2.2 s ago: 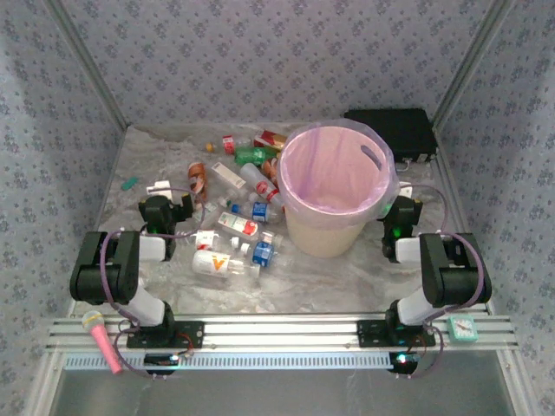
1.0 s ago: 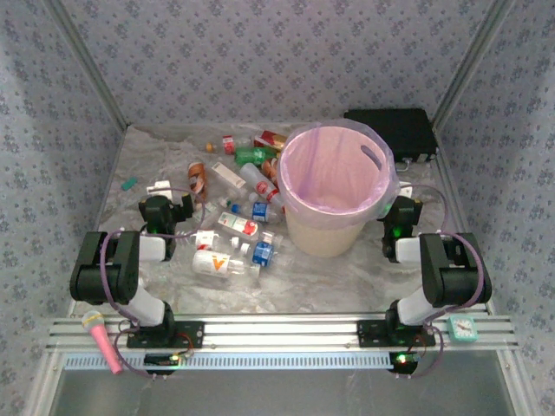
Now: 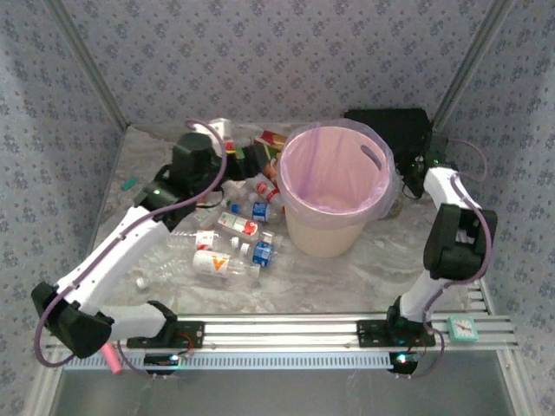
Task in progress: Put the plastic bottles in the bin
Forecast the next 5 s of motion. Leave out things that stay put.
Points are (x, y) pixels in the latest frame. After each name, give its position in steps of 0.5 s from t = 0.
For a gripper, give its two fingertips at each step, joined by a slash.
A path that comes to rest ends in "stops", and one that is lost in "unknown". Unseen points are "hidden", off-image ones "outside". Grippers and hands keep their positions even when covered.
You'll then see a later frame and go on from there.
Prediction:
clear bottle with blue cap: hidden hidden hidden hidden (430, 145) (408, 135) (331, 158) hidden hidden hidden hidden
robot's left gripper: (237, 154)/(263, 150) (264, 172)/(291, 168) (270, 174)/(296, 169) (271, 175)/(297, 169) (271, 175)/(297, 169) (272, 175)/(297, 169) (272, 175)/(297, 169) (272, 175)/(297, 169) (272, 175)/(297, 169) (271, 175)/(297, 169) (238, 172)/(270, 167)
robot's right gripper: (391, 161)/(409, 182) (362, 162)/(381, 182) (364, 172)/(380, 188) (378, 176)/(388, 188) (445, 149)/(456, 162) (388, 106)/(405, 112) (320, 161)/(336, 159) (321, 199)/(335, 196) (318, 216)/(336, 212) (312, 213)/(341, 207) (318, 178)/(351, 171)

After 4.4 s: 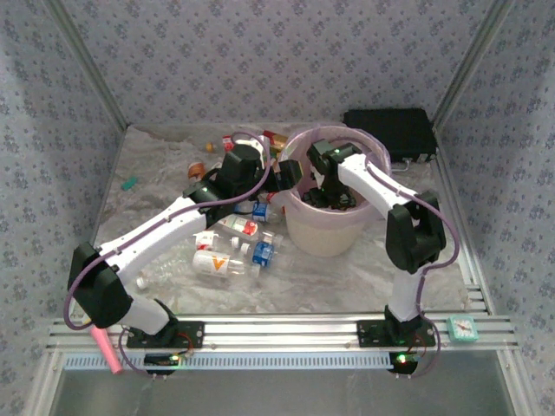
bottle with white and orange label: (225, 265) (225, 265) (225, 265) (225, 265) (223, 249) (222, 233) (220, 218) (234, 154) (253, 143) (270, 140) (333, 151)
robot's left gripper: (271, 175)/(297, 169) (255, 173)/(286, 168) (183, 229)/(208, 209) (198, 271)/(214, 245) (210, 277)/(222, 251) (213, 273)/(222, 254) (198, 220)/(209, 202) (220, 145)/(232, 133) (240, 137)/(249, 126) (238, 139)/(254, 123) (254, 167)/(275, 155)
robot's right gripper: (312, 215)/(340, 210) (316, 184)/(349, 177) (316, 166)/(350, 159) (320, 165)/(354, 157) (325, 165)/(359, 157) (326, 164)/(360, 156) (319, 162)/(351, 154) (262, 169)/(282, 154) (246, 164)/(263, 155) (262, 153)/(277, 147) (323, 167)/(344, 163)

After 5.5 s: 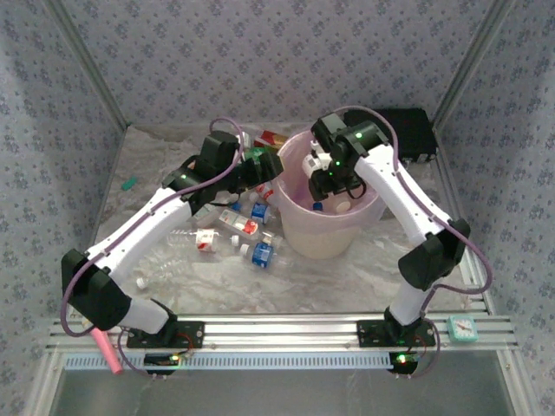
bottle with white and orange label: (327, 181) (318, 190) (309, 200) (303, 206) stops
unlabelled clear bottle with white cap: (163, 273) (163, 273) (163, 273) (163, 273) (163, 273) hidden hidden hidden (208, 163) (257, 154) (259, 153)
robot's left gripper: (258, 178)/(280, 167) (260, 178)/(281, 167) (260, 178)/(281, 167) (221, 175)/(247, 158) (165, 250)/(181, 220) (175, 286)/(178, 255) (178, 277)/(177, 254) (168, 256)/(170, 240) (216, 175)/(225, 168) (262, 174)/(269, 175) (262, 173)/(271, 175)
robot's right gripper: (320, 196)/(339, 189) (314, 214)/(332, 208) (309, 217)/(335, 209) (308, 185)/(340, 176) (312, 171)/(344, 162) (320, 172)/(351, 163) (322, 174)/(353, 166) (324, 169)/(354, 161) (294, 144)/(322, 139) (245, 140)/(268, 135) (246, 140)/(260, 138)

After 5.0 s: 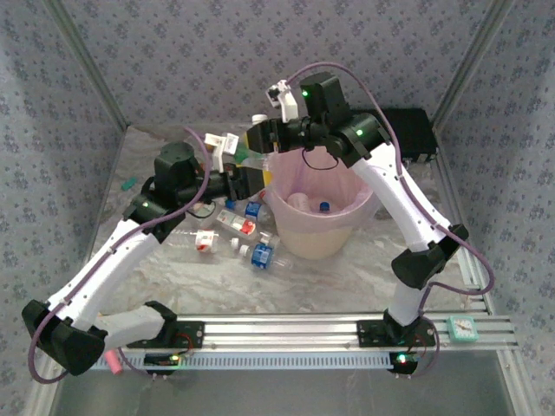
unlabelled clear bottle with white cap: (259, 153) (302, 185) hidden hidden hidden hidden hidden hidden hidden hidden hidden
clear bottle with red and white label: (201, 240) (201, 240) (201, 240) (201, 240) (201, 240) (201, 240) (193, 235) (196, 198) (228, 150) (258, 151) (283, 138)
robot's left gripper: (262, 173)/(270, 175) (255, 173)/(271, 177) (235, 178)/(256, 174) (185, 242)/(198, 217) (201, 257)/(209, 230) (206, 256)/(212, 229) (209, 252)/(212, 234) (191, 213)/(198, 199) (241, 161)/(250, 159) (264, 168)/(272, 170) (243, 167)/(261, 170)
robot's right gripper: (246, 140)/(260, 138) (262, 122)/(275, 120) (300, 131)/(313, 128) (312, 156)/(339, 148) (319, 159)/(348, 151) (327, 158)/(357, 151) (335, 158)/(365, 152) (320, 153)/(346, 147) (261, 147)/(282, 138) (242, 137)/(256, 132) (264, 118)/(277, 115)

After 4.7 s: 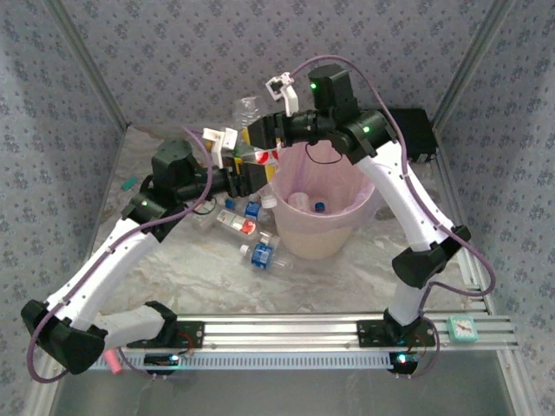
clear bottle with red and white label: (258, 150) (300, 130) (311, 173) (318, 202) (315, 205) stops
blue-label bottle with white cap: (265, 257) (265, 257) (265, 257) (265, 257) (265, 257) (263, 255) (250, 230) (253, 203) (266, 188) (248, 231) (229, 286)
robot's left gripper: (261, 166)/(273, 170) (220, 184)/(244, 180) (228, 248)/(247, 233) (244, 269)/(259, 248) (253, 269)/(267, 246) (255, 267)/(265, 250) (241, 239)/(253, 226) (233, 183)/(248, 183) (255, 177)/(269, 185) (250, 168)/(270, 178) (203, 206)/(234, 206)
robot's right gripper: (244, 135)/(256, 131) (285, 115)/(300, 112) (303, 169)/(319, 164) (302, 194)/(320, 188) (299, 197)/(326, 189) (306, 177)/(335, 167) (292, 166)/(318, 155) (243, 166)/(265, 155) (237, 166)/(251, 160) (247, 150)/(254, 148) (275, 140)/(288, 137)

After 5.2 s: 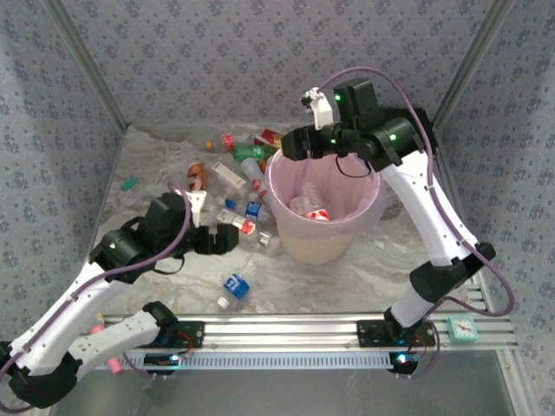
blue-label bottle with white cap: (238, 283) (243, 273) (241, 274) (237, 239) (247, 174) (254, 155) (267, 138) (325, 133) (323, 179) (323, 197) (335, 204)
robot's left gripper: (206, 231)/(236, 233) (220, 277)/(248, 287) (231, 277)/(251, 283) (217, 242)/(235, 243) (238, 178)/(254, 180) (246, 168)/(261, 171) (239, 163)/(267, 168) (209, 192)/(235, 185) (213, 230)/(227, 210) (227, 243)/(242, 219) (246, 248)/(261, 224)
robot's right gripper: (282, 146)/(298, 142) (301, 149)/(320, 144) (302, 151)/(323, 146) (291, 155)/(311, 149) (240, 159)/(259, 151) (246, 149)/(261, 145) (257, 136)/(269, 132) (319, 126)/(334, 122) (315, 172)/(330, 167) (311, 192)/(328, 188) (309, 189)/(340, 180)

